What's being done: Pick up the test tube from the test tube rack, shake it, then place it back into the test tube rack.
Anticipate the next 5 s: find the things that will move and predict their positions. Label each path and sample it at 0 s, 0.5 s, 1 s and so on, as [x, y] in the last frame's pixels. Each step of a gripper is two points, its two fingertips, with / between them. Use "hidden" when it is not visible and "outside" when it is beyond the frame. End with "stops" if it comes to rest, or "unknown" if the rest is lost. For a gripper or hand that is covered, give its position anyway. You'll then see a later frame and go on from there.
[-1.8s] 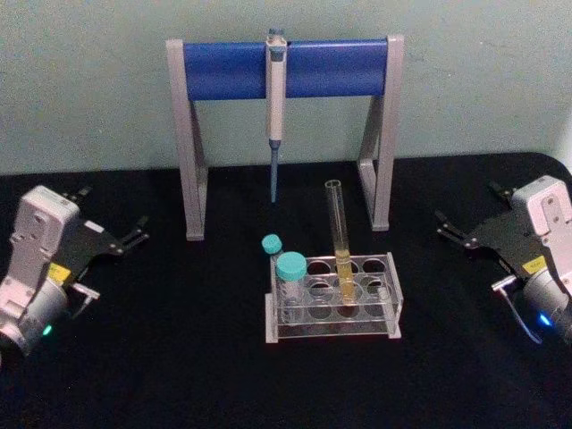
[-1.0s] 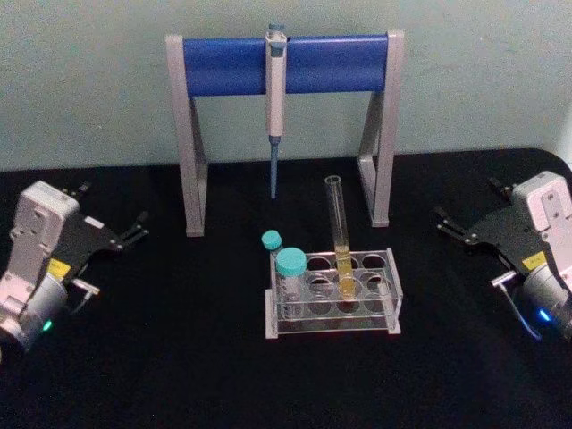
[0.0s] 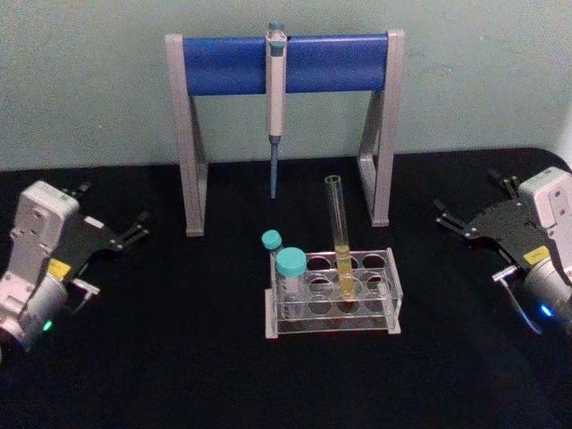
robot's right gripper: [443, 211]/[493, 182] [442, 211]/[493, 182] [438, 217]/[488, 189] [430, 217]/[478, 186] [410, 221]/[456, 187] [391, 224]/[434, 188] [381, 232]/[420, 195] [353, 244]/[386, 205] [328, 240]/[361, 203] [315, 234]/[347, 198] [316, 229]/[348, 195]

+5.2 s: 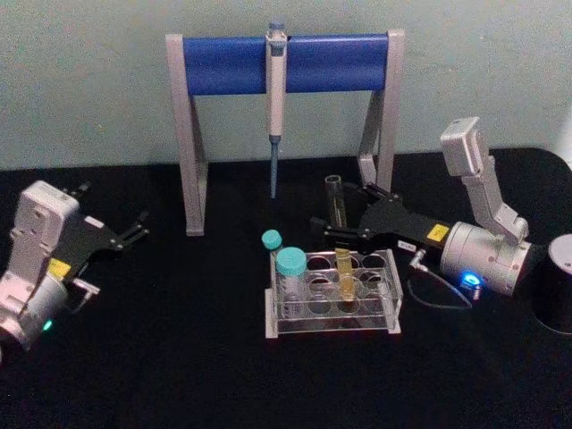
glass test tube with yellow liquid: [341, 240] [341, 240] [341, 239] [341, 239] [341, 242] [343, 238] [349, 206] [354, 158] [348, 144] [350, 157] [368, 172]
robot's right gripper: [317, 230]/[348, 196] [317, 230]/[348, 196] [322, 222]/[341, 201] [329, 216]/[337, 208] [329, 216]/[337, 208] [332, 211]/[339, 203] [343, 174]/[350, 166] [350, 129]/[358, 121] [343, 122]/[351, 114] [339, 131]/[347, 122] [367, 163]/[374, 153]

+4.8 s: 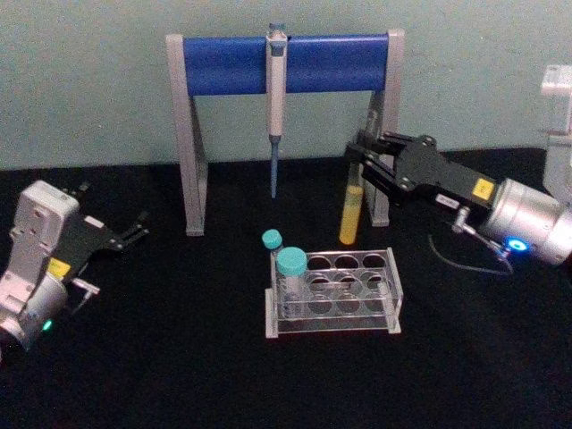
glass test tube with yellow liquid: [358, 175] [382, 166] [363, 150] [350, 169] [364, 168] [382, 160] [357, 160] [356, 186] [375, 178] [367, 159] [337, 157]
robot's right gripper: [352, 154]/[359, 145] [379, 151]/[387, 140] [356, 125]/[364, 116] [341, 148]/[347, 138] [378, 171]/[383, 161] [383, 139]/[391, 129] [349, 130]/[356, 120] [344, 161]/[349, 151] [377, 164]/[382, 153] [363, 134]/[370, 124] [330, 137]/[336, 126]

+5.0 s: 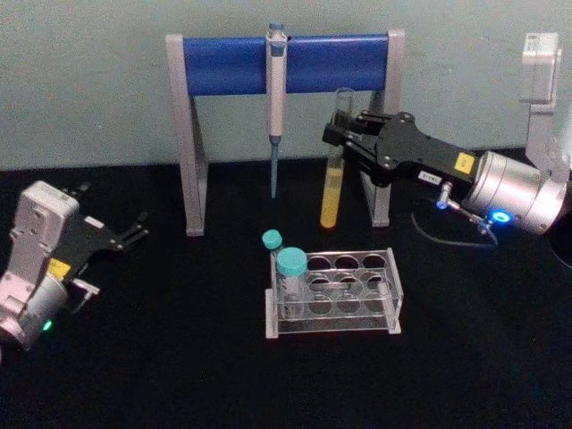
glass test tube with yellow liquid: [337, 157] [346, 171] [354, 182] [354, 185] [350, 199] [347, 216] [344, 228] [342, 237] [341, 242] stops
robot's right gripper: [330, 137]/[336, 126] [345, 163]/[349, 151] [346, 164]/[351, 152] [347, 166]/[352, 155] [341, 181]/[346, 170] [338, 194]/[343, 183] [334, 205]/[339, 195] [331, 216]/[336, 206] [330, 222]/[335, 212] stops

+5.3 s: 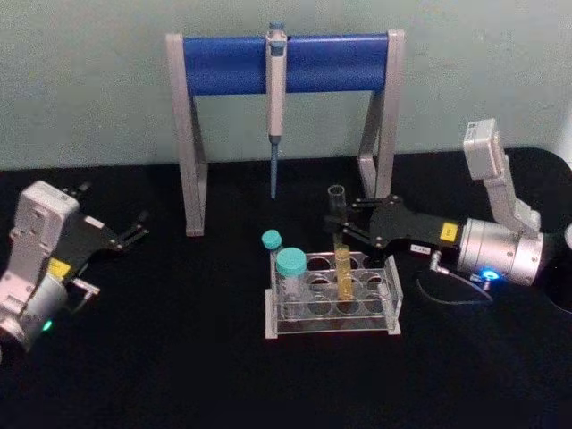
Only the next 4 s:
robot's right gripper: [330, 226]/[335, 215] [324, 236]/[338, 206] [322, 242]/[342, 201] [330, 221]/[353, 179] [374, 145]/[415, 112] [410, 164]/[461, 140] [412, 206]/[462, 183] stops

